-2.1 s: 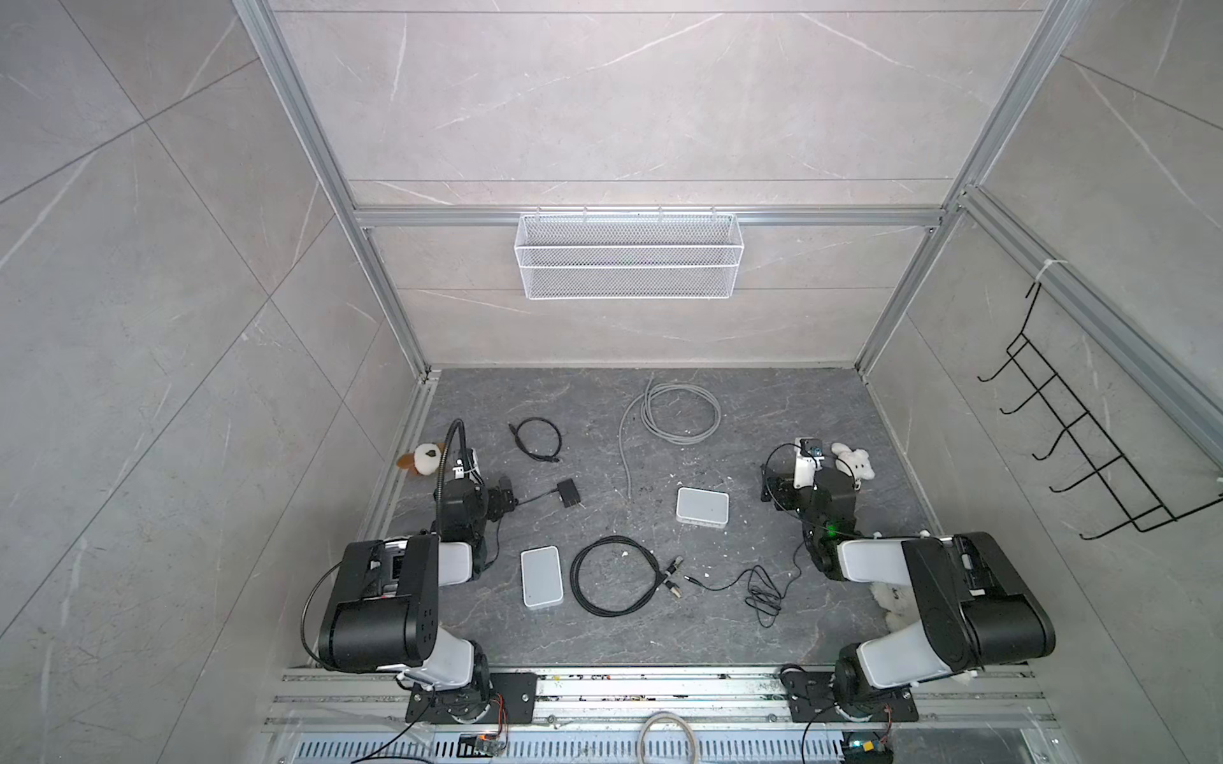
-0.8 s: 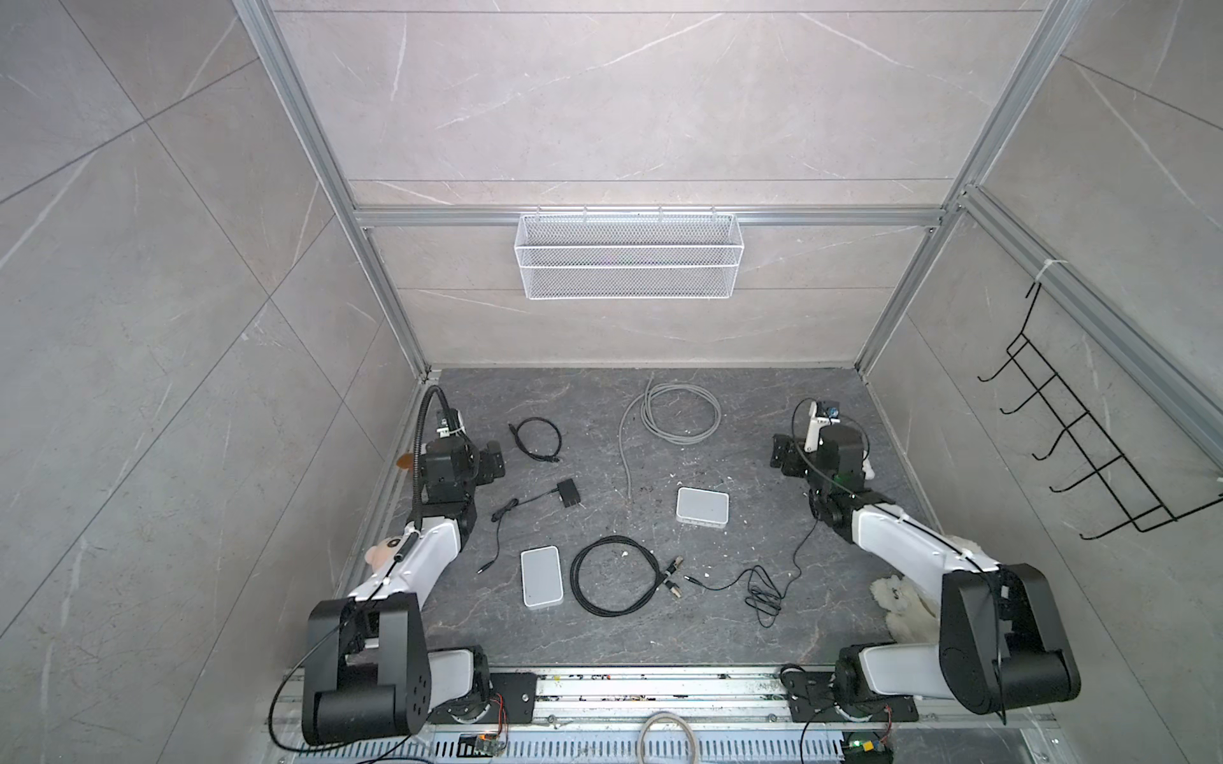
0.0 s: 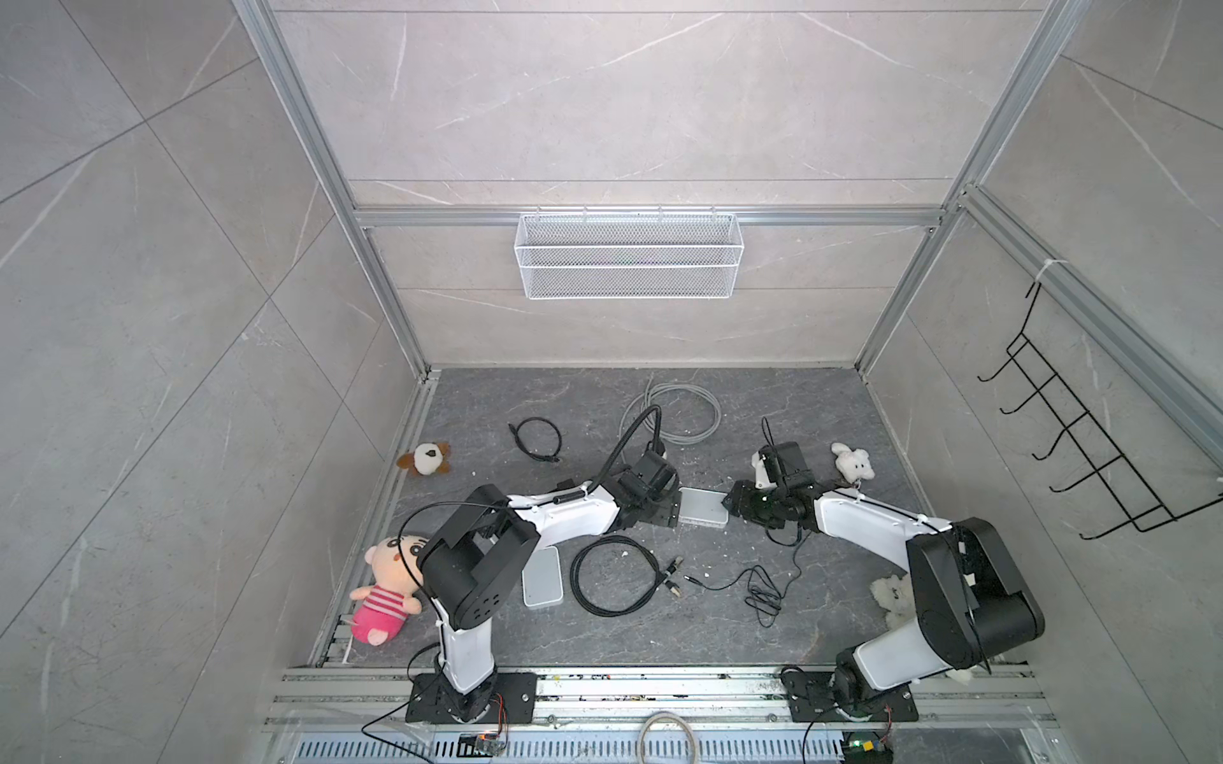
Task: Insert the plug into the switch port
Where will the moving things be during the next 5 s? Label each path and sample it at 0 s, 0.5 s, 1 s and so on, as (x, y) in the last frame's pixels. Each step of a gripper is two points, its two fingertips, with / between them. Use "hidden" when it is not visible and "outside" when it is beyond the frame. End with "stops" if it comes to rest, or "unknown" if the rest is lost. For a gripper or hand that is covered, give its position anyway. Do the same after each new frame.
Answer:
robot's left gripper: (638, 497)/(673, 504) (671, 506)/(693, 510) (681, 499)/(699, 503) (676, 492)/(695, 497) (655, 468)/(676, 470) (621, 453)/(641, 450) (624, 454)/(644, 452) (635, 449)/(656, 447) (669, 466)/(691, 467) (678, 489)/(697, 492) (682, 494)/(698, 496)
robot's right gripper: (724, 502)/(745, 510) (717, 509)/(734, 516) (712, 520)/(725, 526) (720, 524)/(738, 529) (701, 564)/(714, 554) (703, 591)/(707, 573) (695, 588)/(696, 576) (710, 555)/(711, 552) (742, 524)/(744, 522) stops

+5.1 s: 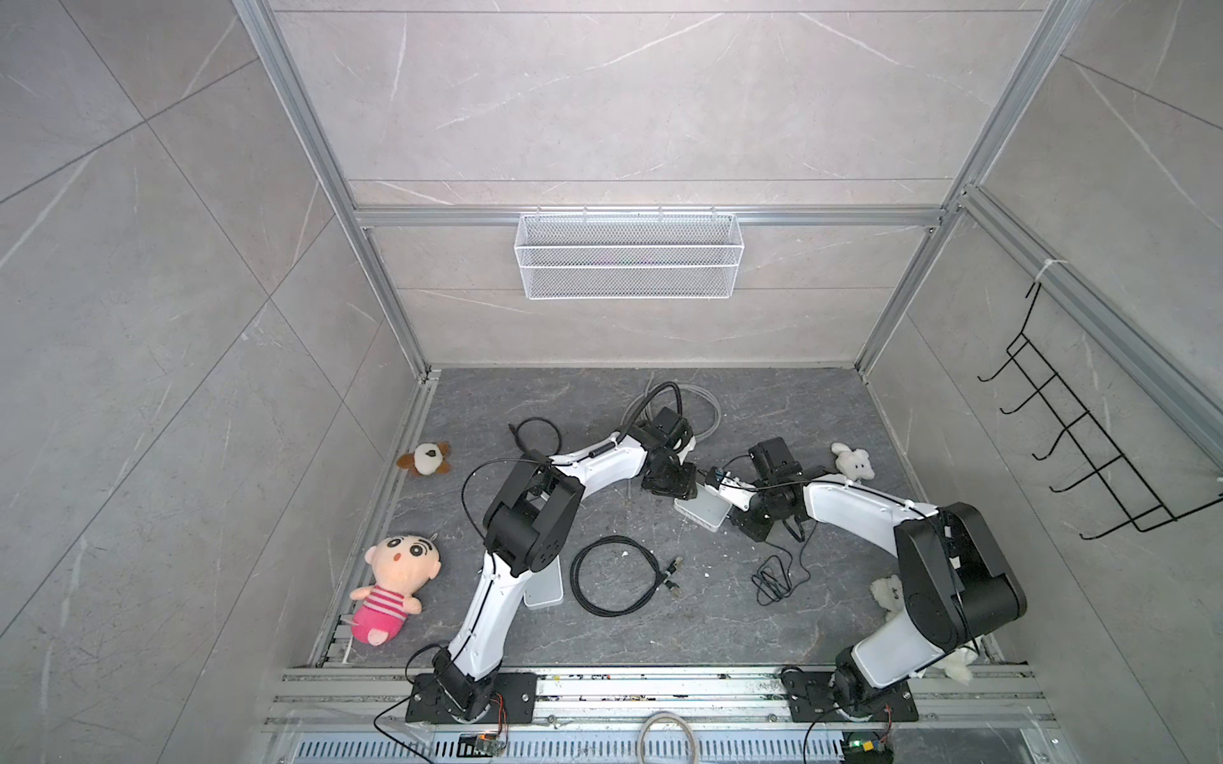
white network switch: (701, 506) (692, 502) (684, 499) (684, 499) (682, 497) (681, 497) (678, 497) (674, 497) stops
black power adapter with bundled cord: (783, 552) (778, 548) (774, 544) (774, 544) (772, 542) (770, 542) stops
robot's left gripper: (681, 493)/(697, 496) (666, 488)/(681, 491) (664, 486)/(678, 490) (663, 487)/(678, 491) (661, 487)/(675, 491) (660, 487)/(673, 491) (658, 489)/(670, 494) (654, 490)/(665, 496) (650, 489)/(661, 495) stops
robot's right gripper: (735, 522)/(736, 519) (716, 518)/(718, 515) (713, 516)/(714, 514) (715, 512)/(717, 510) (712, 510)/(714, 508) (711, 509)/(712, 507) (707, 507)/(708, 505) (703, 506)/(704, 503) (697, 506)/(698, 503) stops

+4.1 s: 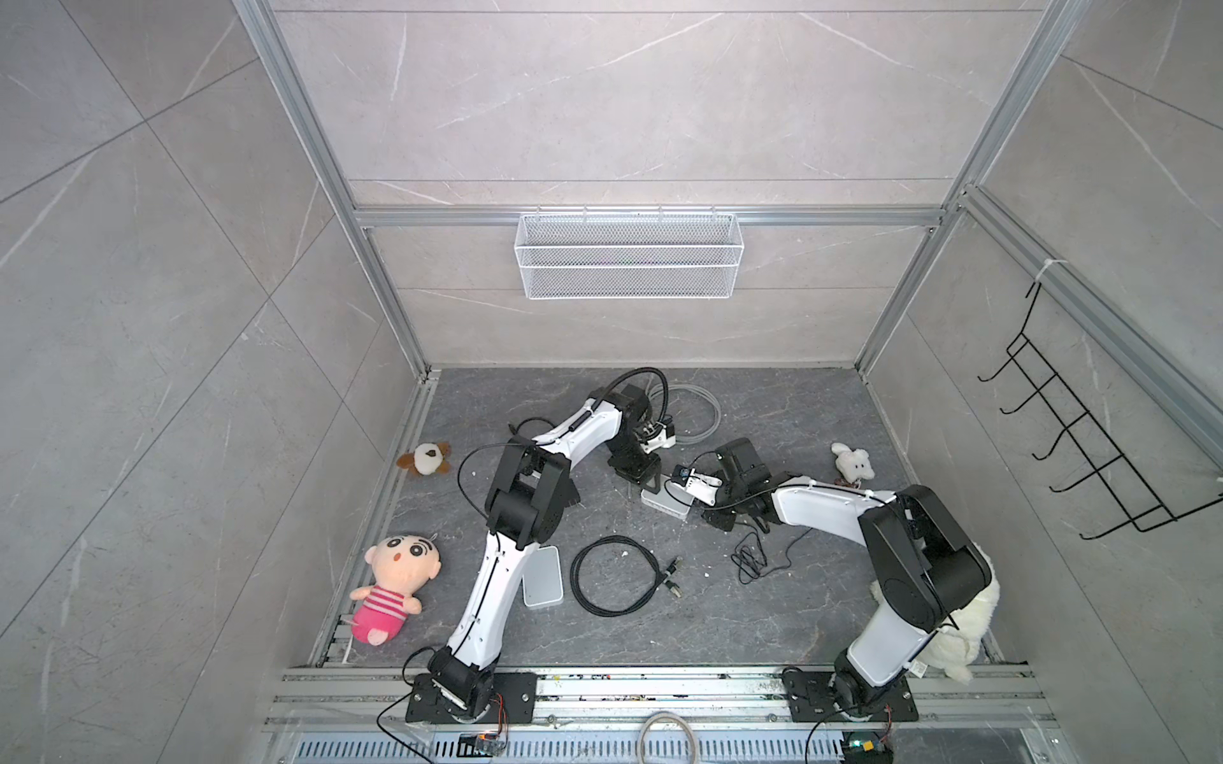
robot's left gripper: (649, 488)/(660, 494) (647, 488)/(657, 494) (644, 491)/(654, 497) (641, 491)/(652, 497) (642, 478)/(660, 484) (627, 468)/(652, 470) (630, 508)/(652, 510) (659, 565)/(678, 574) (663, 579)/(678, 588) (666, 567)/(673, 572) (650, 549)/(675, 562)
robot's right gripper: (696, 504)/(697, 502) (691, 503)/(692, 501) (688, 501)/(690, 498) (687, 502)/(692, 492) (703, 491)/(709, 477) (698, 490)/(707, 476) (703, 471)/(719, 471) (730, 480)/(747, 484) (739, 486)/(756, 490) (740, 489)/(757, 494) (735, 505)/(750, 510)

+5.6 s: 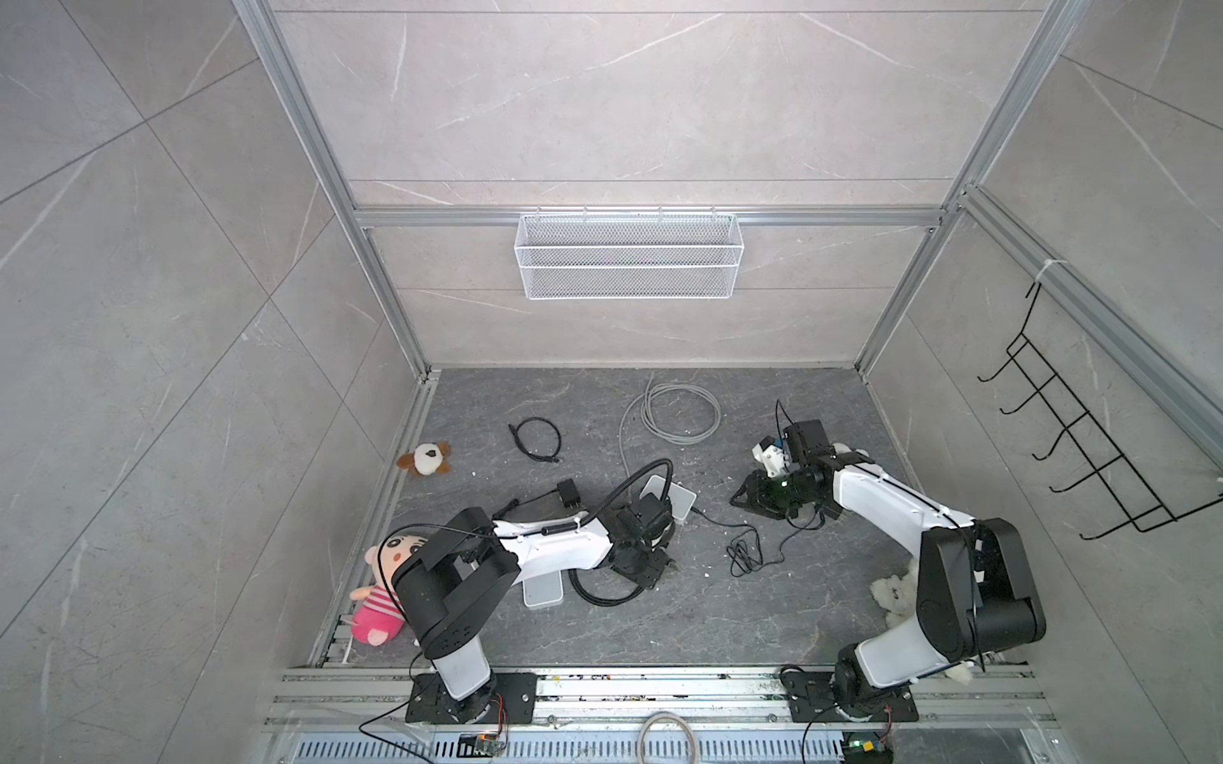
large coiled black ethernet cable: (617, 565) (627, 556) (636, 546) (638, 545) (636, 551) (633, 546) (631, 541) (633, 548) (624, 542) (615, 535) (608, 531)
robot's left gripper: (640, 566)/(656, 575) (657, 568)/(660, 570) (667, 561)/(669, 563) (668, 559)/(670, 562) (653, 545)/(667, 553) (669, 534)/(684, 540) (673, 541)/(684, 545) (681, 540)/(685, 542) (654, 531)/(660, 534) stops
robot's right gripper: (732, 502)/(745, 507) (707, 513)/(718, 519) (696, 518)/(705, 526) (689, 526)/(693, 530) (691, 533)/(693, 535) (689, 526)/(690, 528) (687, 525)/(689, 527) (688, 525)/(689, 527) (690, 471)/(701, 475) (677, 482)/(691, 483) (670, 488)/(683, 487)

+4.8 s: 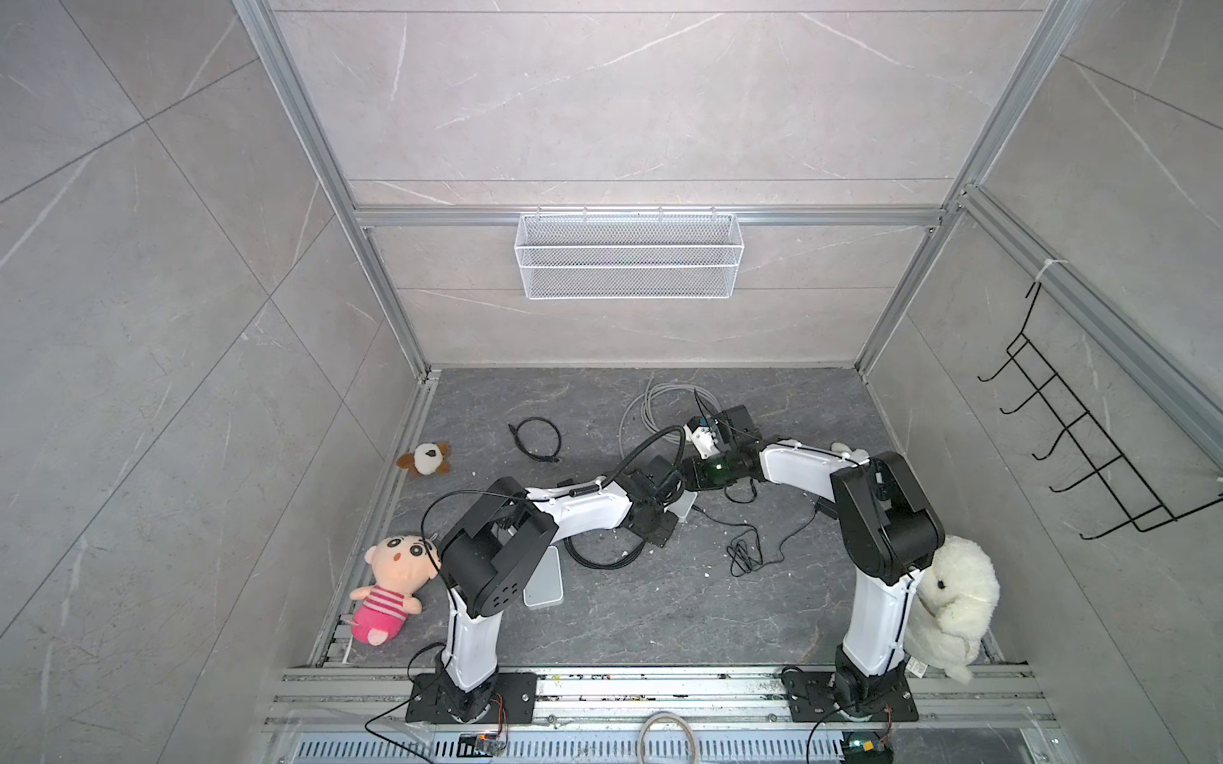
robot's left gripper: (654, 527)/(659, 530) (651, 527)/(656, 530) (652, 524)/(656, 528) (651, 523)/(655, 527) (650, 526)/(654, 530) (652, 530)/(656, 534) (641, 500)/(656, 515) (644, 509)/(659, 523) (656, 523)/(664, 531) stops
robot's right gripper: (672, 482)/(685, 481) (672, 494)/(684, 493) (674, 496)/(684, 494) (673, 498)/(681, 496) (673, 504)/(680, 501) (678, 509)/(686, 506) (709, 510)/(721, 511) (696, 483)/(707, 486) (688, 493)/(699, 495) (685, 504)/(695, 505) (682, 506)/(690, 505)

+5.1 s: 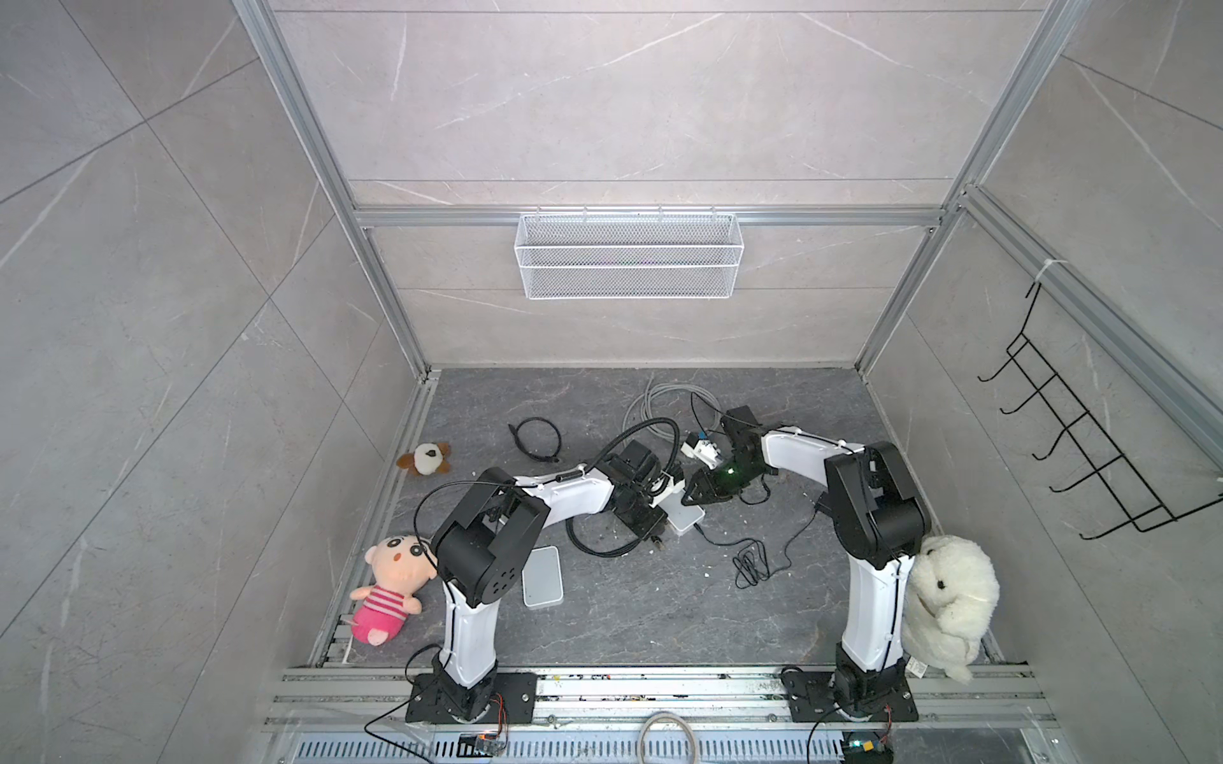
small coiled black cable: (537, 439) (537, 439) (537, 439) (537, 439) (537, 439) (529, 441) (526, 443) (532, 434) (539, 424) (568, 454) (602, 494)
robot's left gripper: (660, 529)/(663, 532) (661, 528)/(664, 531) (657, 504)/(671, 517) (570, 434)/(588, 441) (534, 448)/(549, 459) (543, 445)/(556, 457) (540, 450)/(552, 463) (543, 457)/(548, 461) (553, 427)/(556, 429) (637, 494)/(639, 496) (632, 519)/(641, 526)
robot's right gripper: (682, 506)/(689, 505) (681, 506)/(691, 504) (700, 484)/(711, 486) (699, 482)/(711, 484) (692, 489)/(703, 491) (690, 488)/(702, 490) (687, 490)/(699, 492) (687, 492)/(698, 494) (684, 488)/(695, 490) (701, 484)/(712, 487) (694, 492)/(704, 495)

